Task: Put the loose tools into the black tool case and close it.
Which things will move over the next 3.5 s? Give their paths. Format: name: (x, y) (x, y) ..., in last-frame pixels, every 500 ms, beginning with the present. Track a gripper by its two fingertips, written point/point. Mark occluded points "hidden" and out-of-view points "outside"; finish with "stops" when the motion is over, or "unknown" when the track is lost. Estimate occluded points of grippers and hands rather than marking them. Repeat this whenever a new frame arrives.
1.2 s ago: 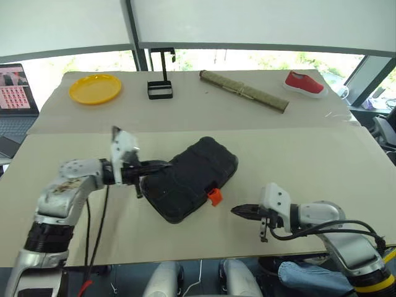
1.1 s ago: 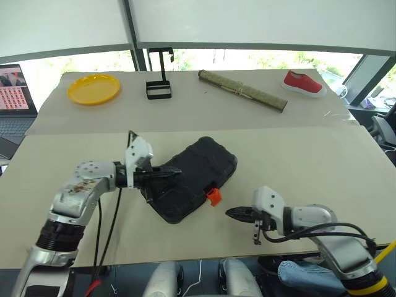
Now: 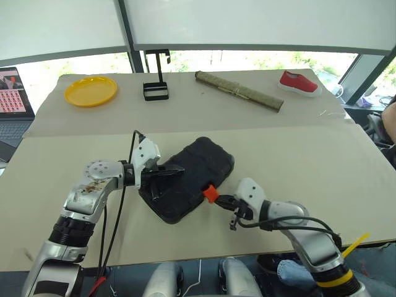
left gripper: (184, 169)/(184, 171) (188, 169)/(187, 171) (189, 170)/(188, 171) (187, 170)/(187, 172) (186, 171)/(185, 173) (184, 172)/(184, 174) (184, 172)/(183, 173) (145, 172)/(155, 186)
right gripper: (213, 198)/(212, 200) (216, 201)/(215, 202) (215, 198)/(215, 199) (212, 197)/(212, 199) (210, 197)/(209, 199) (207, 197)/(206, 199) (206, 195)/(205, 197) (233, 185)/(227, 202)

